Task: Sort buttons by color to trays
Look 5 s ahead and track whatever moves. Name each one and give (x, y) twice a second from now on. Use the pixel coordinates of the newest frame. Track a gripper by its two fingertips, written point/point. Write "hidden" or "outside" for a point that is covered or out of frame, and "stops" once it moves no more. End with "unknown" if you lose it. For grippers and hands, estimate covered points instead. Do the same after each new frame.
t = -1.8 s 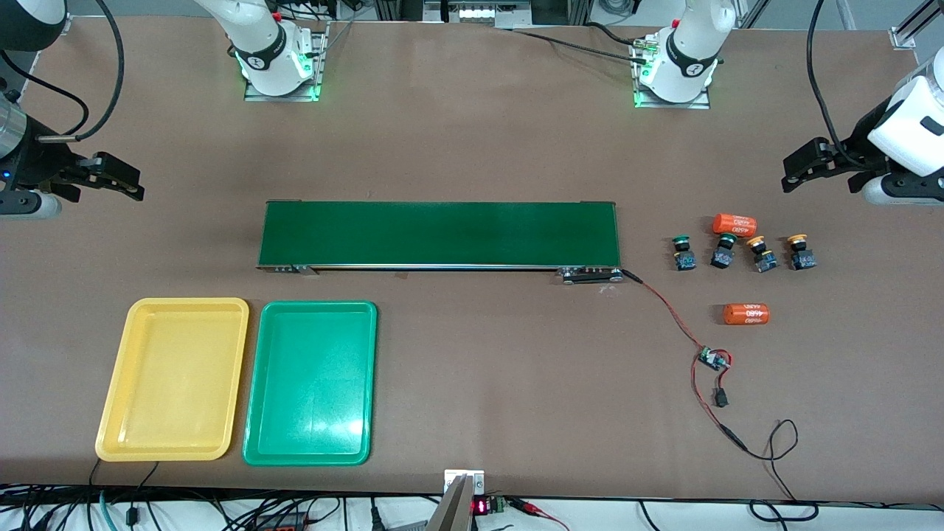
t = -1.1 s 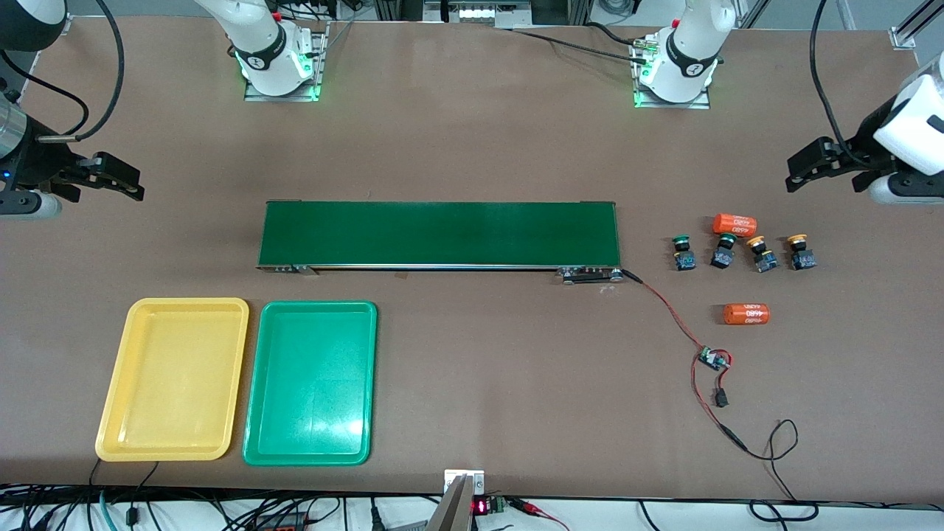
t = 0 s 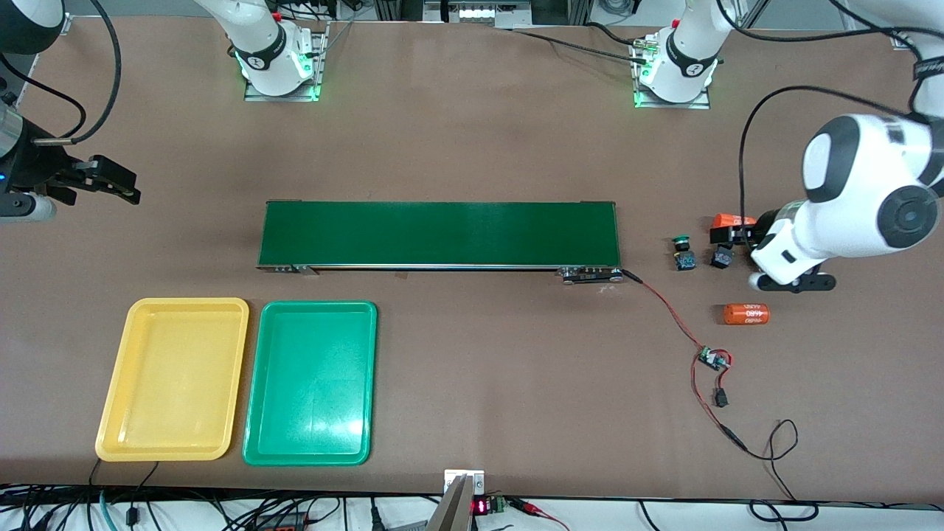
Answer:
green push button: (683, 252) (683, 252) (683, 252) (683, 252) (683, 252) (686, 263) (666, 259) hidden (590, 230) (583, 230) (576, 229)
robot's left gripper: (712, 238)/(757, 238) (690, 248)/(730, 248) (673, 252)/(710, 252) (667, 252)/(702, 252) (672, 253)/(693, 252) (679, 265)/(696, 265) (657, 255)/(676, 258) (608, 229)/(626, 234) (586, 229)/(604, 231) (576, 236)/(612, 242) (660, 251)/(698, 246)

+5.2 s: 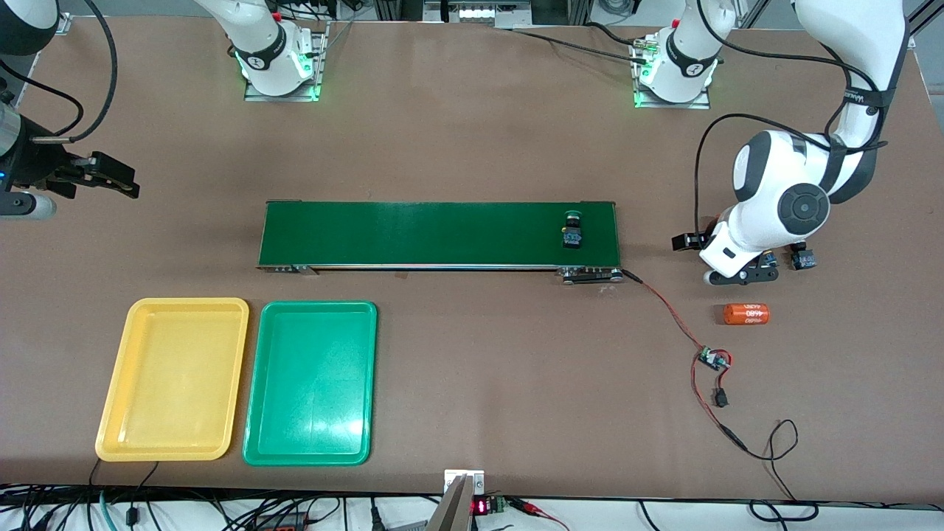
green push button: (572, 229) (563, 229) (554, 229) (545, 229) (535, 229) (525, 229) (516, 229) (507, 229) (497, 229) (488, 229) (479, 229)
green push button: hidden hidden (723, 251) (722, 251) (719, 251) (698, 255) (640, 241) (596, 230) (581, 229) (572, 229) (562, 229)
robot's left gripper: (679, 246)/(719, 243) (700, 247)/(739, 253) (700, 250)/(738, 258) (703, 247)/(739, 255) (708, 245)/(723, 248) (699, 254)/(715, 258) (625, 234)/(641, 238) (580, 216)/(596, 218) (570, 228)/(590, 230) (590, 230)/(628, 234) (628, 225)/(663, 238)
robot's right gripper: (76, 193)/(134, 193) (87, 200)/(145, 199) (91, 181)/(147, 177) (116, 163)/(169, 160) (146, 156)/(194, 153) (153, 159)/(201, 155) (223, 176)/(271, 176) (269, 189)/(315, 191) (297, 193)/(341, 195) stops

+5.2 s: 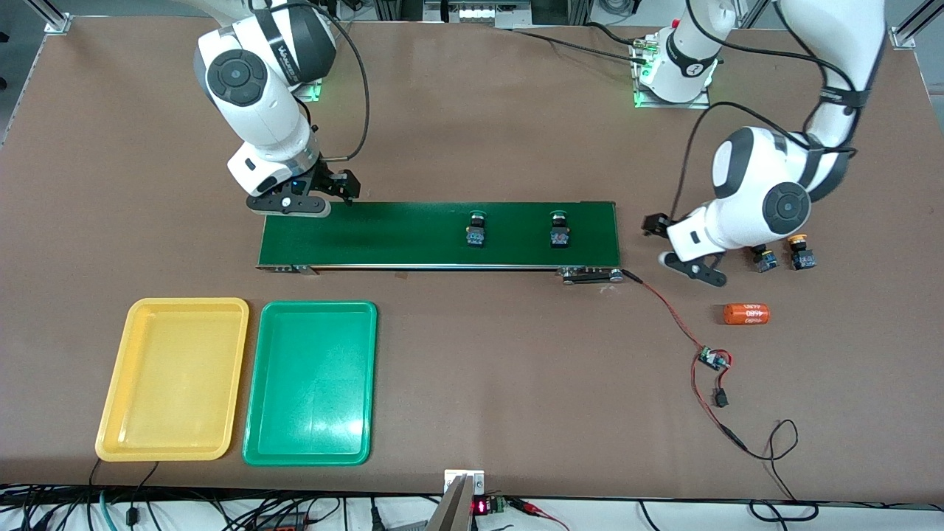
green push button: (476, 229) (466, 229) (457, 229) (449, 229) (441, 229) (431, 229) (423, 229) (422, 229) (421, 230) (406, 241) (329, 296)
green push button: (559, 229) (551, 229) (541, 229) (533, 229) (525, 229) (515, 229) (507, 229) (497, 229) (489, 229) (481, 229) (473, 229)
orange cylinder: (746, 314) (746, 314) (746, 314) (746, 314) (746, 314) (746, 314) (746, 315) (741, 315) (706, 293) (620, 243) (589, 220)
robot's left gripper: (648, 233)/(684, 248) (714, 269)/(753, 291) (716, 278)/(745, 310) (730, 291)/(750, 329) (740, 297)/(755, 335) (742, 300)/(754, 338) (742, 299)/(753, 333) (742, 308)/(748, 328) (702, 280)/(703, 302) (626, 236)/(623, 257) (594, 208)/(592, 229)
robot's right gripper: (302, 201)/(347, 203) (325, 218)/(369, 220) (360, 234)/(402, 233) (367, 234)/(408, 233) (376, 231)/(416, 231) (391, 220)/(430, 222) (392, 221)/(431, 225) (396, 227)/(432, 231) (405, 231)/(422, 233) (389, 247)/(407, 248) (310, 305)/(331, 306)

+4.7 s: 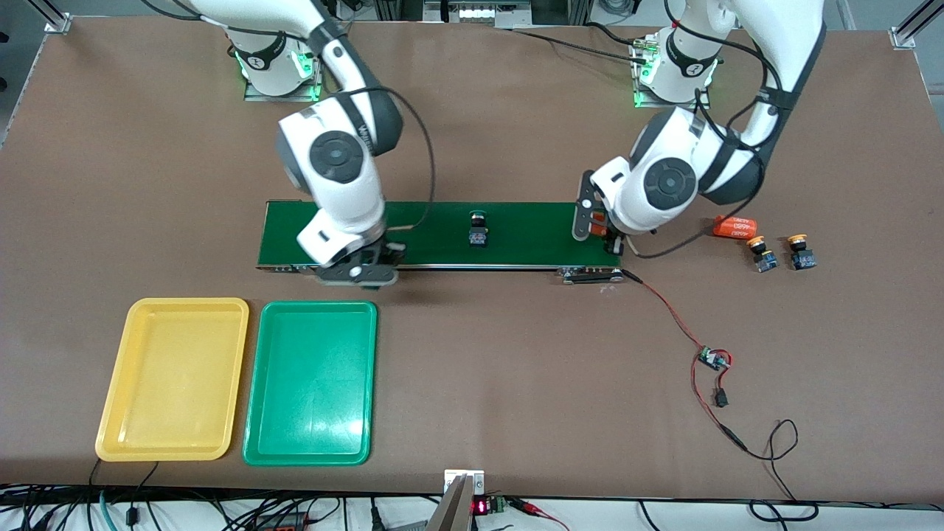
green push button: (379, 263) (302, 317) (302, 348) (305, 356) stops
green push button: (478, 229) (470, 229) (461, 229) (452, 229) (444, 229) (435, 229) (426, 229) (418, 229) (409, 229) (400, 229) (391, 229)
orange cylinder: (597, 224) (584, 219) (580, 223) (574, 229) (564, 230) (556, 229) (549, 228) (540, 226) (531, 226) (522, 226) (513, 226)
robot's left gripper: (609, 218)/(606, 239) (592, 208)/(590, 228) (584, 214)/(583, 234) (608, 224)/(611, 263) (690, 236)/(705, 274) (744, 240)/(772, 270) (751, 249)/(790, 256) (749, 255)/(787, 254) (752, 255)/(788, 252) (754, 254)/(777, 252) (761, 257)/(773, 256)
robot's right gripper: (363, 269)/(383, 270) (289, 329)/(310, 330) (290, 356)/(309, 357) (286, 355)/(305, 356) (288, 353)/(310, 353) (277, 352)/(320, 354) (274, 321)/(321, 322) (229, 290)/(279, 294) (190, 297)/(241, 300) (143, 298)/(195, 299) (151, 263)/(200, 263)

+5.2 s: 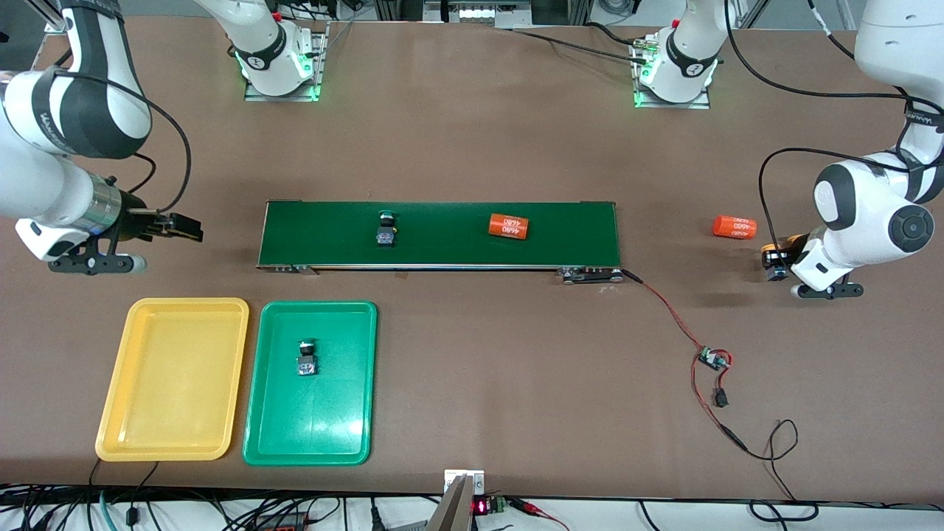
green push button: (386, 229) (377, 229) (367, 229) (359, 229) (351, 229) (341, 229) (333, 229) (325, 231) (304, 243) (310, 282) (328, 312)
orange cylinder: (509, 226) (499, 226) (490, 226) (481, 226) (472, 226) (463, 226) (456, 226) (448, 226) (438, 226) (430, 226) (421, 226)
yellow push button: (774, 263) (734, 268) (665, 251) (614, 235) (588, 227) (586, 227) (581, 226) (573, 226) (565, 226) (556, 226) (547, 226)
robot's left gripper: (764, 262)/(777, 262) (726, 269)/(740, 272) (656, 246)/(669, 250) (607, 228)/(620, 230) (584, 219)/(597, 221) (581, 224)/(596, 227) (583, 213)/(623, 218) (646, 225)/(685, 223) (686, 235)/(726, 234) (744, 264)/(781, 256) (756, 257)/(792, 255)
robot's right gripper: (152, 238)/(198, 239) (162, 243)/(207, 243) (175, 245)/(220, 243) (212, 246)/(255, 245) (278, 230)/(319, 233) (302, 228)/(342, 233) (313, 232)/(350, 236) (322, 236)/(339, 237) (300, 251)/(318, 252) (290, 298)/(309, 298) (323, 327)/(340, 327)

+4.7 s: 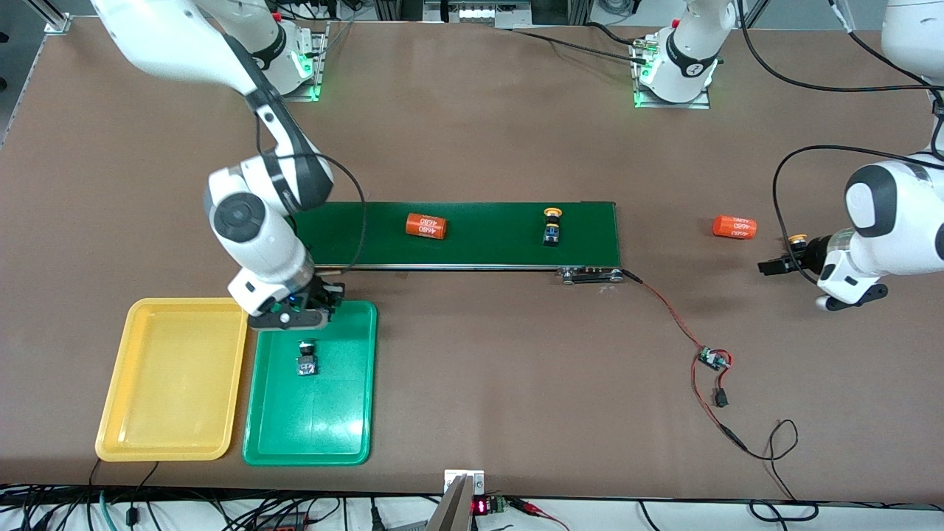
green push button: (320, 301) (333, 320) (339, 329) stops
orange cylinder: (426, 226) (418, 226) (409, 226) (400, 226) (391, 226) (382, 226) (373, 226) (366, 226) (357, 226) (346, 224) (337, 224)
yellow push button: (552, 226) (543, 226) (534, 226) (526, 226) (517, 226) (507, 226) (499, 226) (490, 226) (481, 226) (473, 226) (464, 226)
orange cylinder: (735, 226) (735, 226) (735, 226) (735, 226) (735, 226) (735, 226) (735, 226) (735, 226) (733, 226) (715, 228) (652, 219)
robot's left gripper: (761, 267)/(796, 257) (747, 242)/(781, 249) (738, 222)/(762, 248) (741, 226)/(751, 264) (734, 223)/(736, 261) (743, 219)/(743, 256) (739, 215)/(737, 252) (742, 207)/(741, 243) (742, 220)/(740, 239) (724, 224)/(720, 244) (663, 215)/(659, 236)
robot's right gripper: (312, 311)/(330, 311) (325, 336)/(342, 336) (324, 336)/(347, 335) (307, 336)/(347, 335) (245, 296)/(292, 297) (266, 241)/(310, 242) (304, 228)/(346, 229) (330, 229)/(371, 230) (343, 227)/(383, 227) (376, 220)/(416, 221) (388, 233)/(427, 233)

